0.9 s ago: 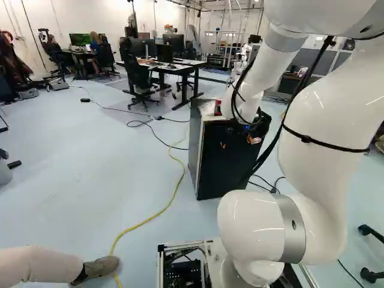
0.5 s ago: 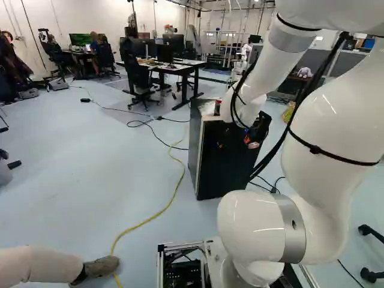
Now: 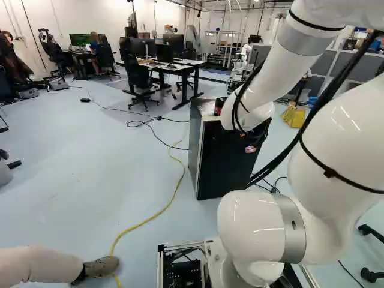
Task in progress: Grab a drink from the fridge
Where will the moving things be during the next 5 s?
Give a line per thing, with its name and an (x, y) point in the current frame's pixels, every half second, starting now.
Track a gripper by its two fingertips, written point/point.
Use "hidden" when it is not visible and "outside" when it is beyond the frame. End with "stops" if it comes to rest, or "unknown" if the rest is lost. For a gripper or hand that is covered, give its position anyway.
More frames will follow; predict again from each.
robot's right gripper: (216, 138)/(240, 135) (214, 123)/(238, 122) (215, 113)/(239, 114) (215, 111)/(238, 113) (212, 111)/(234, 113) (211, 106)/(232, 107) (209, 106)/(230, 107) (212, 105)/(225, 106) (215, 103)/(222, 104) (216, 98)/(223, 98) (216, 96)/(223, 97)

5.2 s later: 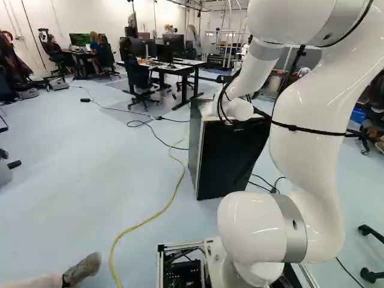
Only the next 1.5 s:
robot's right gripper: (216, 96)/(223, 97) (214, 99)/(221, 99) (211, 104)/(219, 105) (208, 114)/(216, 114)

